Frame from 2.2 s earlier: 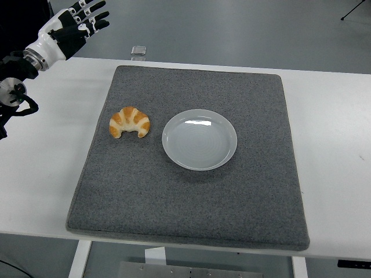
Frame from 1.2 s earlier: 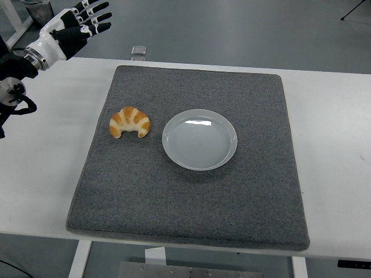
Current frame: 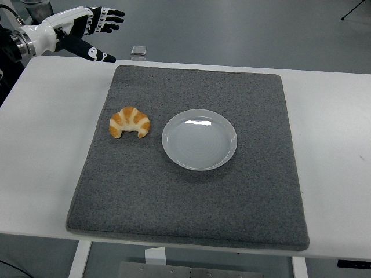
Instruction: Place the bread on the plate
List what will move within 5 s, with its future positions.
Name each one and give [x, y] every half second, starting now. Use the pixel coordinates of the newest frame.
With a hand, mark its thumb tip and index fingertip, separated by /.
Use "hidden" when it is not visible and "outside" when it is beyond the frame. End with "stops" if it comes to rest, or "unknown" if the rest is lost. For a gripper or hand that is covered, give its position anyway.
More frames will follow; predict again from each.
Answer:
croissant: [130, 122] [130, 122] [130, 122] [130, 122] [130, 122] [130, 122] [130, 122] [129, 114] [118, 71] [141, 43] [170, 47]
black and white robot hand: [115, 60]/[124, 14] [121, 92]/[143, 49] [119, 120]/[145, 82] [128, 130]/[154, 94] [132, 136]/[157, 101] [134, 136]/[155, 108] [136, 133]/[150, 119] [135, 126]/[150, 112] [126, 83]/[141, 68] [148, 57]/[166, 41] [177, 63]/[197, 47]

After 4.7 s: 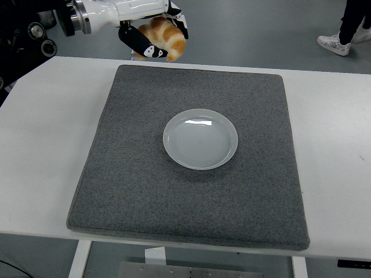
croissant: [161, 38] [178, 55] [189, 98] [199, 133] stops
black and white robot hand: [168, 54]/[187, 38] [184, 71]/[204, 56] [195, 110]/[213, 98] [203, 144]/[220, 134] [205, 145]/[222, 136] [201, 141]/[233, 112] [192, 93]/[218, 42] [147, 43]/[153, 3] [104, 22]/[102, 0] [81, 21]/[73, 0] [68, 35]/[77, 6]

